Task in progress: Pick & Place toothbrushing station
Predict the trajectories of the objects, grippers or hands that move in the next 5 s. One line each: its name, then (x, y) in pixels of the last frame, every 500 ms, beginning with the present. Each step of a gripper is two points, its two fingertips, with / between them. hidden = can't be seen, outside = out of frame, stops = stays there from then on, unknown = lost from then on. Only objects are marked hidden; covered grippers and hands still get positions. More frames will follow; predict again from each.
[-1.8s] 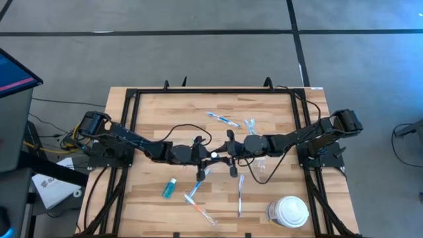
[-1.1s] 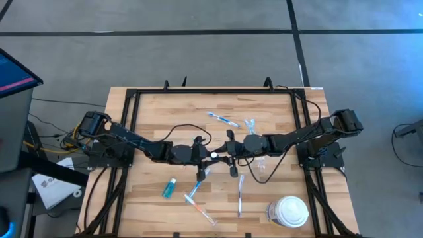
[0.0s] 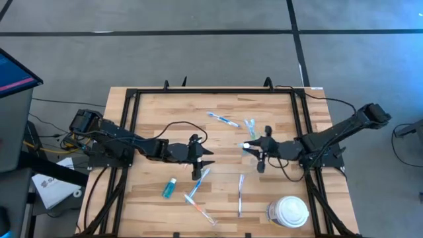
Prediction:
small teal mouthwash bottle: (246, 149) (251, 148) (256, 148) (257, 149) (258, 149) (257, 150) (255, 151) (254, 152) stops
robot's left gripper: (214, 154)/(215, 161) (214, 154)/(214, 161) (211, 153)/(212, 160) (211, 153)/(212, 160) (212, 153)/(213, 160) (212, 153)/(213, 160) (212, 153)/(213, 160) (212, 153)/(213, 160) (212, 153)/(213, 161) (200, 172)/(201, 178) (181, 186)/(183, 191)
robot's right gripper: (243, 148)/(244, 144) (249, 146)/(250, 142) (255, 145)/(257, 142) (255, 147)/(257, 144) (257, 146)/(259, 143) (257, 147)/(259, 144) (255, 148)/(256, 144) (252, 148)/(254, 145) (252, 149)/(253, 146) stops

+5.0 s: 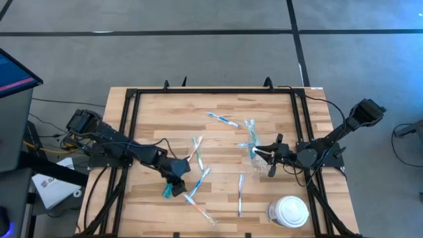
small teal mouthwash bottle: (169, 188) (169, 188) (169, 188) (171, 188) (170, 189) (170, 189) (171, 190) (174, 186) (186, 175) (194, 167) (202, 159)
robot's left gripper: (183, 186)/(185, 191) (170, 190)/(172, 193) (164, 189)/(167, 193) (162, 188)/(168, 193) (165, 185)/(171, 190) (166, 188)/(172, 193) (168, 190)/(170, 191) (174, 185)/(175, 186) (185, 173)/(186, 175) (199, 159)/(199, 162) (203, 152)/(203, 155)
robot's right gripper: (255, 151)/(256, 148) (254, 153)/(254, 149) (254, 153)/(255, 150) (254, 153)/(255, 150) (254, 153)/(255, 150) (254, 153)/(255, 150) (254, 153)/(255, 150) (254, 153)/(255, 150) (252, 152)/(252, 149) (238, 151)/(238, 148) (223, 149)/(223, 145)

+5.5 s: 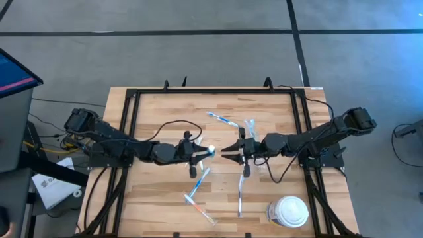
small teal mouthwash bottle: (211, 151) (212, 150) (213, 151) (213, 151) (213, 151) (214, 151) (225, 150) (240, 150) (255, 149) (260, 147) (261, 147)
robot's right gripper: (221, 154)/(221, 150) (221, 154)/(221, 144) (211, 154)/(211, 145) (211, 153)/(211, 146) (211, 151)/(211, 147) (212, 151)/(212, 147) (219, 152)/(220, 148) (236, 153)/(237, 149) (254, 147)/(255, 143) (260, 145)/(261, 142) (260, 145)/(262, 142)

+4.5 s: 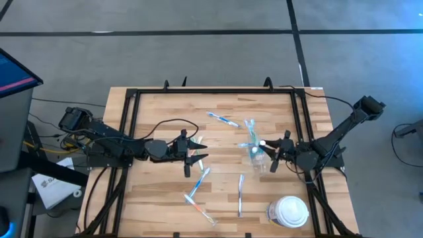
robot's left gripper: (208, 147)/(209, 154) (208, 147)/(209, 154) (208, 147)/(209, 154) (208, 147)/(209, 154) (208, 147)/(209, 154) (208, 147)/(209, 154) (207, 147)/(209, 154) (204, 155)/(205, 161) (190, 158)/(192, 163) (186, 155)/(189, 160) (186, 160)/(188, 163)

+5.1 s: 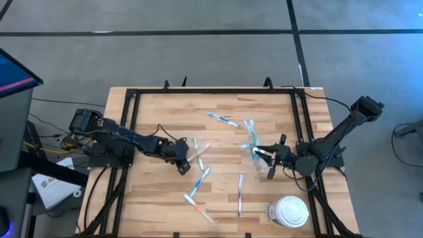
wrapped orange toothbrush: (195, 155) (206, 155) (216, 156) (224, 158) (238, 160) (248, 160) (250, 160) (251, 159) (258, 159) (266, 159) (268, 158)
robot's left gripper: (186, 162)/(187, 163) (193, 158)/(194, 159) (208, 163)/(208, 164) (220, 165)/(220, 165) (234, 163)/(234, 164) (241, 165)/(241, 166) (242, 165)/(242, 166) (241, 165)/(242, 169) (237, 166)/(237, 171) (235, 171)/(235, 176) (235, 171)/(234, 177)
robot's right gripper: (255, 151)/(257, 147) (255, 151)/(257, 147) (253, 153)/(254, 149) (249, 156)/(249, 152) (249, 160)/(249, 156) (250, 162)/(250, 157) (249, 158)/(249, 154) (250, 159)/(250, 159) (257, 158)/(257, 158) (267, 156)/(267, 156) (270, 156)/(270, 156)

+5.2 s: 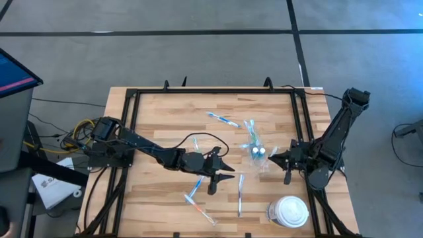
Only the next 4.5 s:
robot's left gripper: (235, 171)/(234, 177) (235, 171)/(234, 177) (235, 171)/(234, 177) (235, 171)/(234, 177) (235, 171)/(234, 176) (234, 171)/(234, 177) (227, 173)/(227, 177) (205, 177)/(206, 182) (194, 184)/(196, 187) (192, 186)/(193, 190)
robot's right gripper: (269, 157)/(269, 156) (267, 160)/(267, 158) (267, 163)/(268, 156) (266, 162)/(268, 155) (266, 161)/(267, 155) (268, 153)/(270, 146) (269, 149)/(270, 143) (264, 148)/(266, 142) stops

